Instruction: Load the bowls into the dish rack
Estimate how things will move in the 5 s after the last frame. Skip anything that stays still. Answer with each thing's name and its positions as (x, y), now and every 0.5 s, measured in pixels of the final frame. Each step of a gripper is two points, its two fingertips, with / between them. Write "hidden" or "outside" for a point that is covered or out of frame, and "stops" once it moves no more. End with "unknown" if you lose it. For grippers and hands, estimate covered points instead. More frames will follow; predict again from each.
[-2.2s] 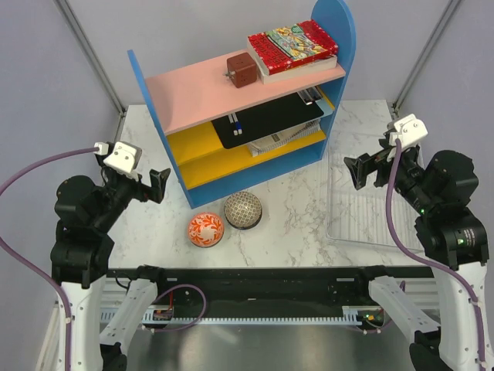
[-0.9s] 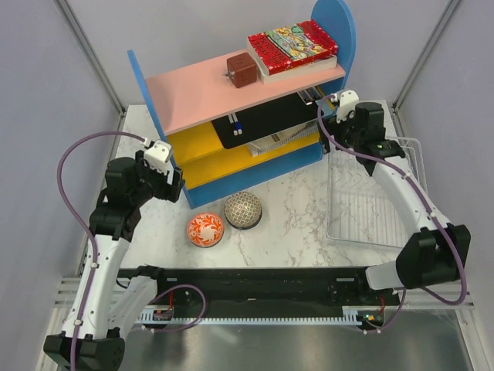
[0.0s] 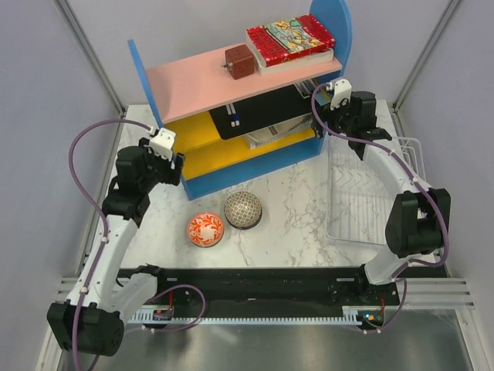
blue shelf unit with pink and yellow shelves: (243, 103) (239, 89) (229, 74) (221, 68) (213, 65) (203, 66) (187, 66) stops
black clipboard: (268, 107) (264, 94) (253, 77) (244, 71) (236, 68) (227, 69) (213, 70) stops
robot's left gripper: (160, 155)/(182, 164) (153, 132)/(175, 139) (142, 106)/(162, 110) (132, 95)/(154, 99) (126, 125)/(150, 128) (113, 136)/(140, 138) (118, 145)/(146, 147) (124, 146)/(151, 149) (123, 147)/(150, 149) (111, 154)/(142, 156) (110, 169)/(141, 169)
robot's right gripper: (312, 126)/(335, 115) (303, 117)/(325, 108) (291, 110)/(312, 100) (279, 109)/(301, 98) (274, 107)/(295, 96) (271, 106)/(293, 96) (256, 112)/(277, 99) (255, 148)/(273, 130) (291, 105)/(318, 99) (288, 96)/(313, 96) (275, 100)/(297, 99)

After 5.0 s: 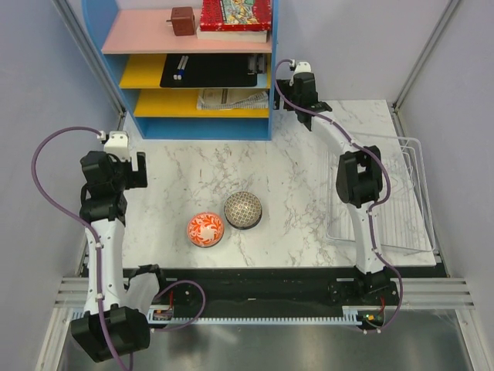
blue shelf unit with pink and yellow shelves: (188, 66) (187, 66) (185, 66) (184, 66) (185, 66) (185, 66) (185, 66) (185, 66) (184, 66) (182, 66) (166, 66)
black clipboard: (214, 70) (213, 70) (210, 70) (210, 70) (211, 70) (211, 70) (211, 70) (211, 70) (210, 70) (208, 70) (192, 70)
robot's left gripper: (110, 169)/(141, 169) (112, 175)/(142, 175) (112, 179)/(143, 180) (118, 178)/(148, 180) (161, 156)/(186, 170) (237, 131)/(251, 156) (292, 113)/(292, 139) (299, 87)/(293, 107) (286, 75)/(281, 94) (285, 71)/(281, 89) (262, 60)/(260, 78)
robot's right gripper: (274, 100)/(297, 99) (273, 95)/(296, 92) (267, 95)/(288, 92) (274, 101)/(296, 100) (304, 92)/(332, 84) (342, 119)/(371, 106) (386, 130)/(419, 119) (384, 144)/(416, 133) (377, 143)/(408, 134) (373, 144)/(405, 136) (371, 145)/(402, 137)

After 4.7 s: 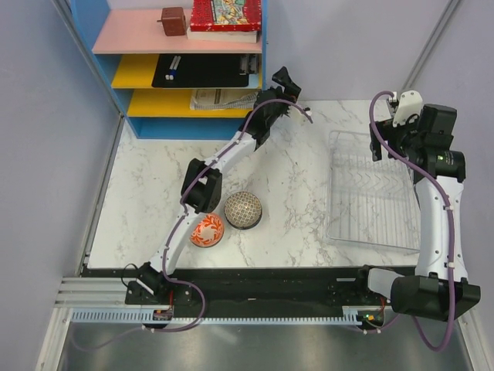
blue shelf unit with pink and yellow shelves: (180, 66) (157, 66) (145, 66) (144, 70) (144, 70) (144, 70) (144, 70) (147, 66) stops
black clipboard: (205, 70) (184, 70) (172, 70) (171, 74) (171, 74) (171, 74) (173, 74) (176, 70) (174, 70) (166, 72) (165, 73)
robot's left gripper: (282, 67)/(277, 85) (247, 56)/(246, 75) (247, 64)/(246, 83) (254, 90)/(257, 112) (257, 104)/(261, 127) (216, 88)/(229, 113) (224, 90)/(235, 114) (228, 76)/(240, 100) (229, 71)/(242, 94) (216, 78)/(230, 101) (217, 80)/(231, 102)
robot's right gripper: (372, 146)/(402, 137) (370, 146)/(401, 137) (367, 146)/(398, 138) (364, 150)/(393, 144) (362, 159)/(390, 153) (359, 159)/(387, 152) (360, 158)/(388, 152) (360, 158)/(388, 152) (358, 160)/(386, 153) (351, 167)/(377, 159) (351, 169)/(378, 160)

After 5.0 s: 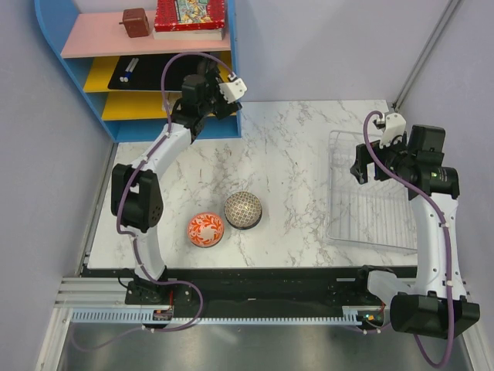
clear wire dish rack: (378, 191) (378, 191) (378, 191) (378, 191) (375, 189) (352, 183) (321, 176) (316, 175) stops
robot's left gripper: (217, 79)/(231, 102) (217, 84)/(233, 104) (212, 103)/(229, 124) (203, 136)/(222, 160) (178, 170)/(199, 187) (168, 180)/(191, 195) (167, 181)/(190, 195) (177, 190)/(198, 205) (189, 199)/(203, 217) (199, 219)/(201, 222) (197, 209)/(197, 209)
robot's right gripper: (351, 169)/(378, 160) (352, 169)/(379, 159) (343, 172)/(368, 162) (323, 190)/(344, 179) (310, 189)/(328, 180) (285, 180)/(301, 167) (260, 179)/(274, 165) (263, 176)/(279, 158) (281, 179)/(298, 157) (287, 178)/(305, 156) (288, 178)/(305, 156)

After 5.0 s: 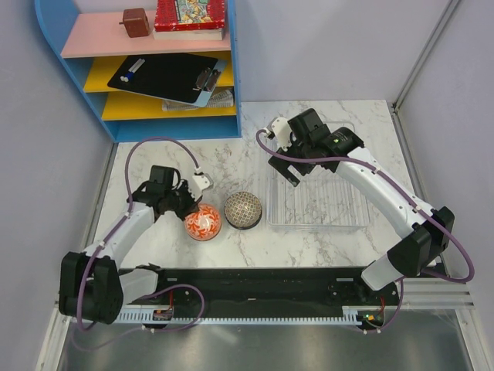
orange floral bowl: (202, 222) (178, 197) (165, 191) (165, 191) (165, 191) (165, 191) (165, 191) (165, 191) (165, 191) (164, 191) (161, 190)
brown lattice-patterned bowl: (243, 210) (243, 210) (243, 210) (243, 210) (243, 210) (239, 209) (224, 199) (210, 188) stops
robot's left gripper: (197, 208)/(197, 208) (167, 189)/(167, 189) (148, 185)/(155, 189) (143, 183)/(158, 191) (141, 180)/(156, 189) (138, 178)/(154, 187) (138, 179)/(154, 188) (138, 182)/(154, 191) (142, 186)/(156, 193) (143, 183)/(155, 189) (149, 184)/(151, 185)
robot's right gripper: (288, 178)/(305, 156) (286, 179)/(303, 158) (270, 204)/(280, 178) (262, 223)/(265, 196) (260, 227)/(262, 202) (257, 227)/(260, 203) (237, 218)/(244, 194) (220, 203)/(229, 180) (236, 190)/(246, 163) (245, 192)/(255, 164) (247, 189)/(257, 162)

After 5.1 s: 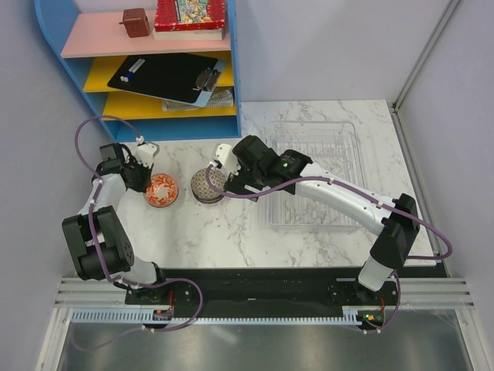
orange floral bowl: (161, 189) (160, 185) (174, 164) (234, 164) (264, 164) (268, 166) (273, 168) (275, 169) stops
robot's left gripper: (149, 183)/(150, 183) (147, 177)/(147, 177) (165, 153)/(165, 153) (231, 149)/(231, 149) (261, 151)/(261, 151) (266, 153)/(266, 153) (273, 157)/(273, 157) (273, 156)/(273, 156) (272, 155)/(272, 155) (273, 156)/(273, 156) (268, 147)/(277, 164)
robot's right gripper: (247, 189)/(257, 162) (247, 188)/(258, 162) (255, 151)/(274, 135) (278, 155)/(287, 150) (280, 167)/(286, 164) (280, 170)/(283, 169) (280, 170)/(281, 171) (288, 166)/(286, 168) stops

